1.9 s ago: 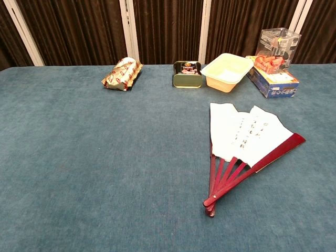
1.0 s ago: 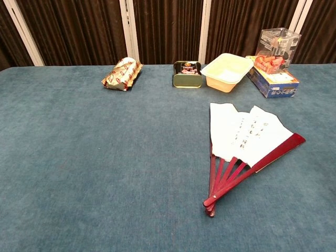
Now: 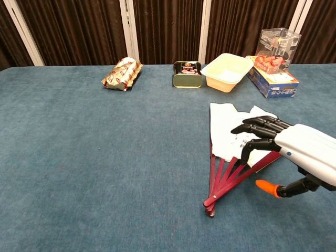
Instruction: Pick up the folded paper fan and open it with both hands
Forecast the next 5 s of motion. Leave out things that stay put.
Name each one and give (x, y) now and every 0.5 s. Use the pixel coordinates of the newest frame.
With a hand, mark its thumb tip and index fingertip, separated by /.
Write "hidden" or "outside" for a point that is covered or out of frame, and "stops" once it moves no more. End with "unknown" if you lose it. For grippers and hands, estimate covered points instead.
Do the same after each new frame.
paper folding fan with red ribs: (245, 148) (245, 148) (245, 148) (245, 150) (229, 120) (199, 79) (175, 53) (171, 52) (167, 51) (167, 51) (169, 47)
left robot hand: outside outside outside outside outside outside (11, 44)/(26, 0) (67, 39)/(88, 8) (102, 45)/(125, 20) (117, 62)/(138, 41) (121, 68)/(123, 60)
right robot hand: (256, 182)/(243, 164) (249, 181)/(238, 164) (247, 186)/(238, 173) (238, 181)/(238, 172) (212, 123)/(217, 116) (176, 52)/(181, 45) (150, 9)/(156, 3) (144, 3)/(151, 0) (138, 1)/(147, 0) stops

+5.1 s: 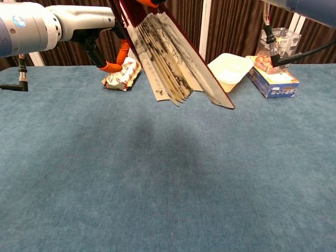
paper folding fan with red ribs: (169, 47) (167, 44) (154, 49) (151, 46) (166, 37) (194, 33) (204, 56) (216, 71) (223, 95) (254, 131) (268, 151)
left robot hand: (121, 68)/(119, 63) (122, 59)/(136, 50) (126, 65)/(133, 55) (121, 64)/(124, 54) (105, 49)/(106, 38) (97, 47)/(93, 36) (95, 62)/(91, 50) (92, 78)/(87, 65) (79, 96)/(73, 88) (42, 129)/(63, 102) (23, 80)/(25, 52)
right robot hand: (137, 0)/(146, 0) (136, 0)/(145, 0) (136, 0)/(144, 0) outside (185, 5)/(194, 1) (240, 19)/(248, 8) (263, 44)/(276, 32) (282, 65)/(297, 53) (292, 93)/(305, 85) (324, 148)/(330, 131) (333, 168)/(334, 147)

